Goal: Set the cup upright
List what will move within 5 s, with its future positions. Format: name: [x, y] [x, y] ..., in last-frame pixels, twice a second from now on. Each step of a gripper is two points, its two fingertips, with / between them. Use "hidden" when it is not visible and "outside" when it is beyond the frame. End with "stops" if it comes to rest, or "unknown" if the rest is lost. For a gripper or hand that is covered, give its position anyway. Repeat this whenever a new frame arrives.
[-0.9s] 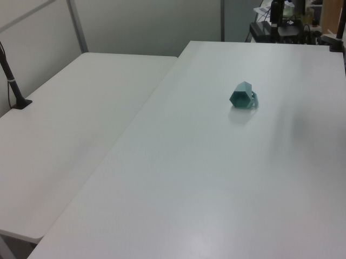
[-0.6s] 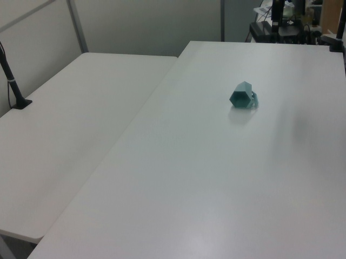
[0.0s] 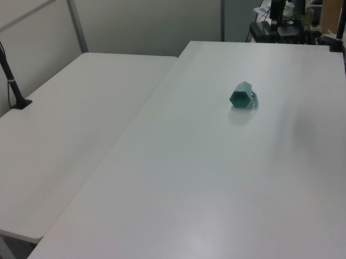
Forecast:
teal faceted cup: [243, 96] [243, 96] [243, 96] [243, 96] [243, 96] [243, 96] [243, 95] [241, 92] [239, 76] [245, 67] [250, 83]
gripper: [278, 21]/[273, 30] [259, 36]/[250, 52] [243, 64]/[236, 88] [241, 79]/[237, 102] [244, 80]/[239, 102] [245, 78]/[240, 99] [244, 83]/[242, 91] [243, 83]/[242, 85] [242, 63]/[242, 64] [251, 58]/[250, 59] [255, 75]/[254, 76]

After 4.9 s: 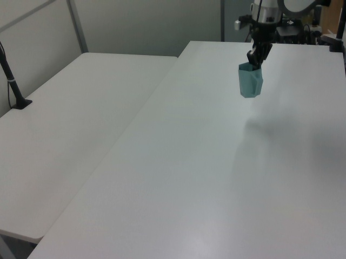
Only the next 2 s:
teal faceted cup: [250, 80] [247, 96] [248, 106] [248, 109] [248, 110]
gripper: [256, 73]/[255, 73] [253, 90]/[252, 90] [255, 98]/[254, 98] [254, 101]/[253, 101] [256, 93]/[248, 98]

